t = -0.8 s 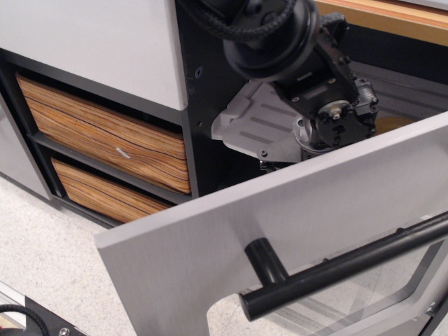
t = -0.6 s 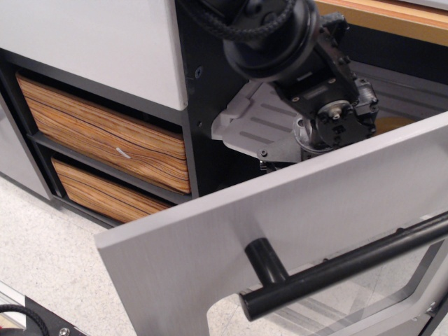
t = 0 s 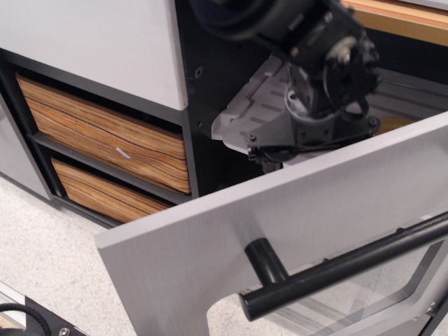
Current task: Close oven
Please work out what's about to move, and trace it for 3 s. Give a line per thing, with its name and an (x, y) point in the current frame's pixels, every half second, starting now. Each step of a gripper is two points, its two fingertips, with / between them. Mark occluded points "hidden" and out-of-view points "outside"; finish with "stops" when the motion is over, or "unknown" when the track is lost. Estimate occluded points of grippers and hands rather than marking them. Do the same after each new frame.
grey oven door with black handle: (308, 259) (308, 259) (308, 259) (308, 259) (304, 253) (307, 223) (316, 177)
black robot gripper: (279, 195)/(354, 178) (293, 137)/(373, 118) (308, 122)/(409, 98) (326, 177)/(438, 149) (323, 224)/(425, 196) (310, 234)/(401, 212) (295, 227)/(376, 213)

